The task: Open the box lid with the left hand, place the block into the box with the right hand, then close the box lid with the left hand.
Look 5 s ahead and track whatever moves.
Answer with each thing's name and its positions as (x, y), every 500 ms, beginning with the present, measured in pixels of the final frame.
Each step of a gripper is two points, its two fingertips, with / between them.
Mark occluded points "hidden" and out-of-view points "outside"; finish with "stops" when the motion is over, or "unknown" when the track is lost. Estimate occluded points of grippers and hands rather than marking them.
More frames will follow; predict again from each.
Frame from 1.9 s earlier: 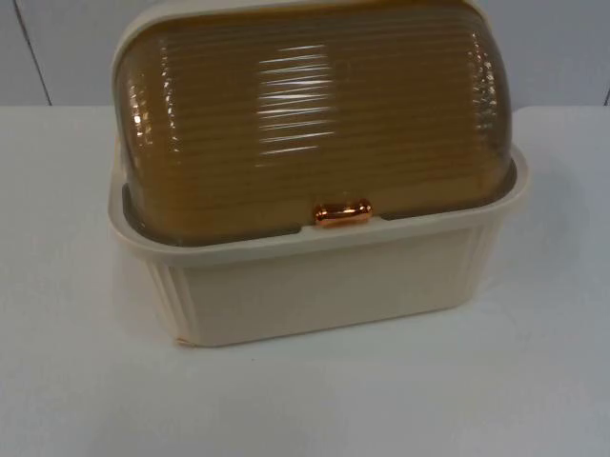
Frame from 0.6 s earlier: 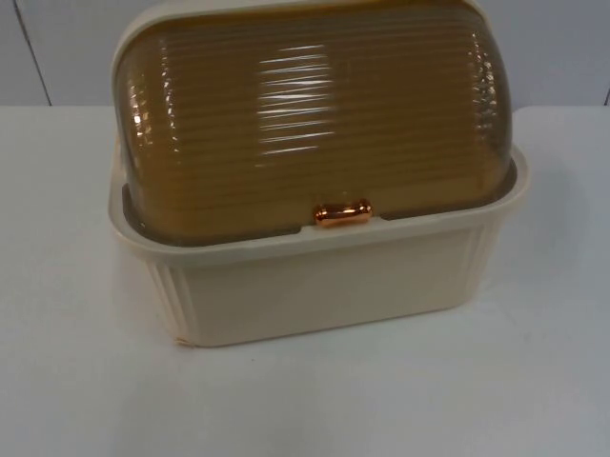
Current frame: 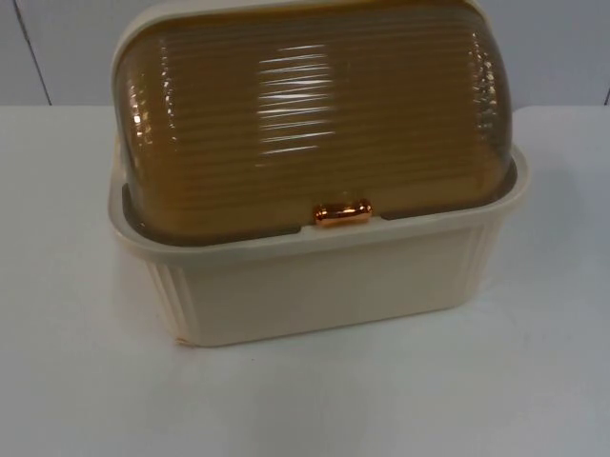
translucent amber box lid with copper handle: (313, 119) (313, 119) (313, 119) (313, 119) (313, 119) (313, 119) (313, 119) (313, 119) (313, 119) (313, 119) (311, 105)
left gripper: outside outside outside outside (351, 122)/(358, 288) (336, 142)/(352, 279) (318, 196)/(324, 243) (320, 227)/(322, 240) (329, 229)/(330, 241) (317, 221)/(319, 233) (307, 187)/(309, 200)

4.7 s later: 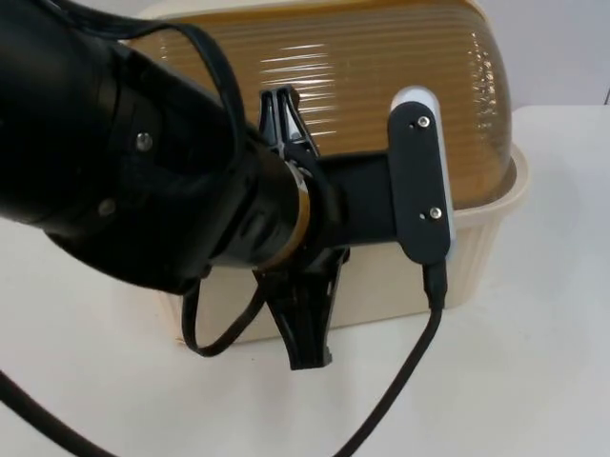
translucent amber box lid with copper handle: (313, 119) (311, 96) (309, 73) (307, 49) stops
left gripper: (311, 218)/(313, 230) (304, 166)/(306, 179) (297, 115)/(299, 128) (290, 63)/(293, 76) (221, 69)/(225, 83) outside outside outside outside outside outside

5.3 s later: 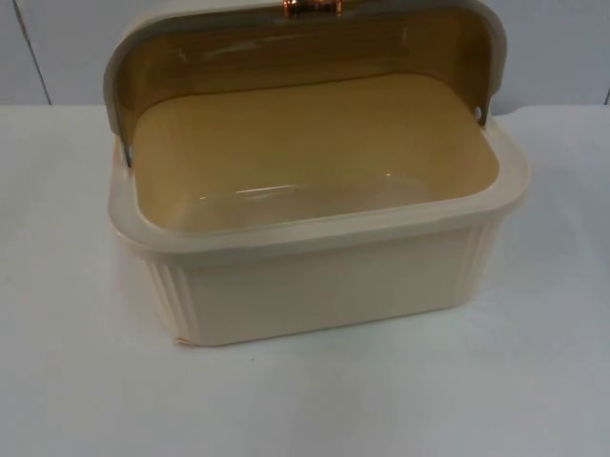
red block: hidden hidden hidden hidden hidden hidden hidden hidden hidden (396, 25) (372, 81)

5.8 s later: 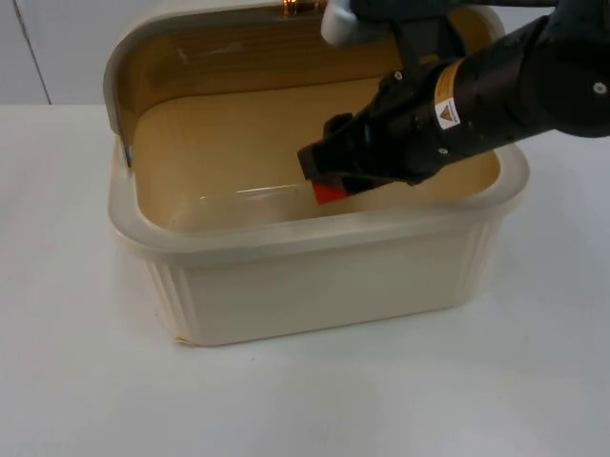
right gripper: (313, 171)/(349, 181) (313, 154)/(349, 162) outside outside outside outside outside outside outside outside outside

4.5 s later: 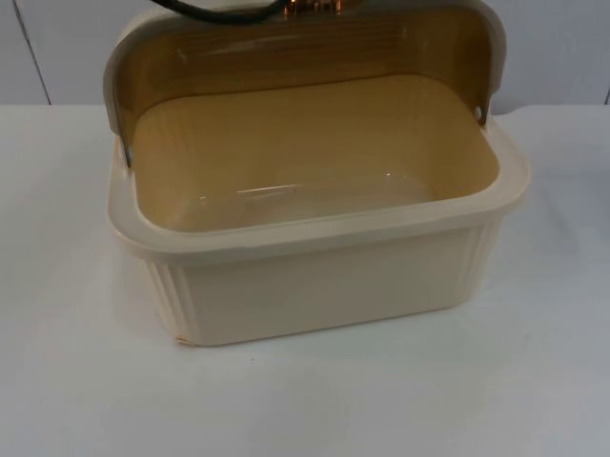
translucent amber box lid with copper handle: (305, 48) (305, 48) (305, 48) (307, 44) (311, 73) (313, 109) (313, 119) stops
left gripper: outside outside (279, 0)/(299, 4) (285, 0)/(308, 13) (298, 31)/(324, 88) (318, 87)/(349, 173) outside outside outside outside outside

